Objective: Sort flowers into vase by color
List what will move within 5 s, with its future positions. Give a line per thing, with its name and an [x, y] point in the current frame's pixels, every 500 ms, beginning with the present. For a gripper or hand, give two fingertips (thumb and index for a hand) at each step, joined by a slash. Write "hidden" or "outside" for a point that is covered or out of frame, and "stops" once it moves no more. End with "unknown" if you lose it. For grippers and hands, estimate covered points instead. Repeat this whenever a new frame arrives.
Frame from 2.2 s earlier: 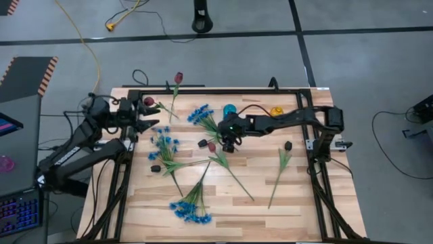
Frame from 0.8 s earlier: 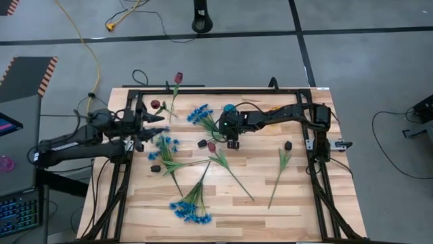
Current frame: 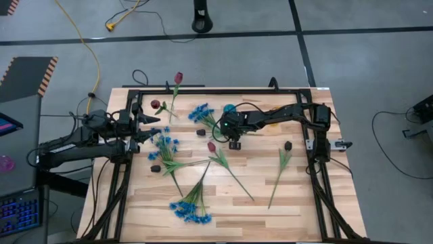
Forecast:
black tulip: [227, 134] [225, 133] [236, 118] [261, 96] [273, 88] [274, 89] [275, 90] [275, 92] [277, 92] stops
robot's right gripper: [228, 135]/[228, 134] [226, 135]/[226, 134] [237, 124]/[237, 124] [265, 96]/[265, 95] [274, 87]/[275, 87] [275, 89]/[275, 89] [275, 95]/[275, 94] [274, 95]/[276, 94] [277, 96]/[283, 93] [274, 101]/[283, 97] [272, 120]/[279, 115]

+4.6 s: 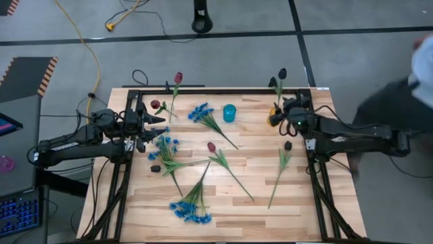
black tulip: [281, 170] [281, 170] [281, 170] [281, 170] [281, 170] [280, 170] [276, 168] [271, 156] [272, 136] [272, 115] [267, 100]
robot's left gripper: [166, 121]/[166, 130] [168, 122]/[168, 131] [180, 121]/[181, 130] stops
robot's right gripper: [273, 103]/[282, 99] [272, 126]/[278, 121] [274, 150]/[282, 148] [278, 164]/[288, 163] [278, 170]/[288, 168] [279, 170]/[284, 169] [279, 169]/[281, 169] [264, 147]/[265, 147] [279, 106]/[281, 105] [285, 98]/[287, 97] [242, 101]/[244, 100]

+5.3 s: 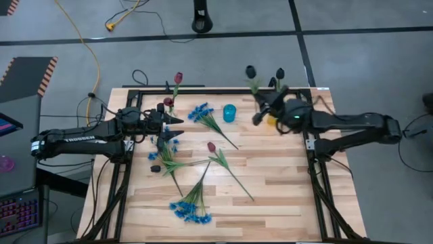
black tulip: [258, 95] [291, 89] [290, 95] [289, 94] [286, 96] [284, 99] [282, 103] stops
human hand: outside outside [413, 29]/[419, 30] [414, 54]/[418, 60] [402, 78]/[404, 86] outside outside outside outside outside outside
robot's left gripper: [184, 122]/[184, 131] [183, 122]/[184, 131] [183, 122]/[184, 131] [183, 122]/[184, 131] [184, 122]/[184, 131] [184, 122]/[184, 131] [184, 122]/[184, 131] [183, 124]/[184, 132] [181, 127]/[182, 135] [181, 135]/[180, 143] [178, 139]/[177, 148]
robot's right gripper: [253, 94]/[254, 92] [286, 93]/[287, 91] [290, 96]/[291, 95] [287, 94]/[288, 93] [285, 97]/[286, 96] [283, 100]/[285, 99] [282, 101]/[286, 98] [279, 104]/[287, 99] [278, 105]/[285, 100] [275, 112]/[281, 105] [274, 116]/[279, 108]

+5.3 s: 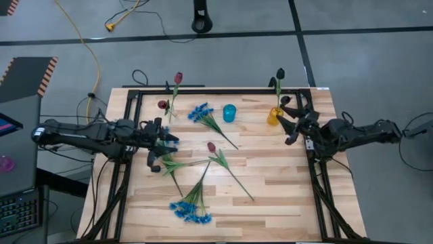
blue flower bunch: [210, 123] [210, 123] [210, 123] [210, 123] [210, 123] [210, 123] [210, 123] [212, 124] [213, 125] [216, 126] [227, 123]
robot's left gripper: [179, 140]/[178, 149] [186, 140]/[186, 149] [196, 142]/[197, 151] [197, 143]/[197, 152] [197, 144]/[197, 153] [197, 144]/[197, 153] [197, 145]/[196, 153] [197, 145]/[196, 154] [193, 142]/[192, 151] [183, 140]/[181, 150] [178, 138]/[176, 148]
robot's right gripper: [276, 115]/[281, 107] [258, 124]/[263, 114] [227, 126]/[233, 116] [212, 128]/[217, 120] [210, 127]/[215, 119] [213, 132]/[218, 125] [215, 134]/[220, 128] [216, 134]/[219, 131] [221, 132]/[221, 132] [227, 133]/[227, 132] [237, 131]/[238, 130]

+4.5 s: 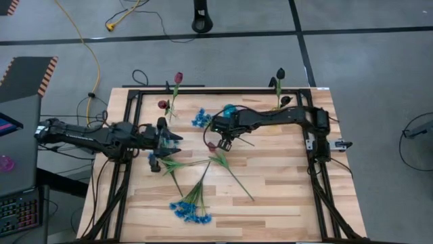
blue flower bunch: [216, 126] [227, 123] [229, 99] [232, 85] [227, 84] [226, 84] [224, 86] [222, 89] stops
robot's right gripper: [227, 133]/[227, 132] [237, 131]/[238, 130] [230, 113]/[231, 112] [227, 95]/[228, 94] [225, 93]/[226, 92] [226, 93]/[227, 92] [224, 96]/[225, 94] [224, 98]/[225, 96] [225, 98]/[231, 93] [227, 103]/[235, 97] [228, 110]/[237, 105]

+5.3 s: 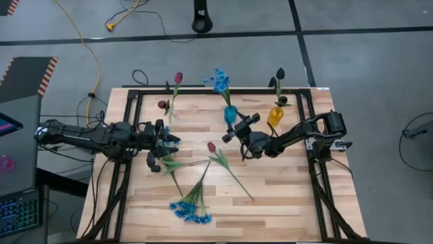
black tulip: [177, 165] [177, 165] [177, 165] [177, 165] [177, 166] [180, 166] [185, 166] [183, 165] [183, 161] [186, 162] [189, 165]
red tulip: [228, 168] [228, 168] [228, 168] [228, 168] [228, 168] [231, 169] [237, 170] [240, 172] stops
robot's left gripper: [180, 141]/[179, 149] [182, 147]/[182, 155] [185, 156]/[186, 164] [186, 160]/[186, 168] [185, 163]/[186, 167] [186, 166]/[186, 167] [194, 166]/[194, 166] [193, 164]/[193, 165] [192, 160]/[192, 161] [197, 156]/[197, 157] [198, 159]/[198, 160]
robot's right gripper: [226, 116]/[234, 110] [224, 121]/[233, 114] [220, 125]/[228, 118] [213, 140]/[218, 131] [212, 145]/[216, 135] [211, 152]/[213, 141] [205, 160]/[205, 150] [206, 165]/[205, 154] [202, 164]/[201, 153] stops

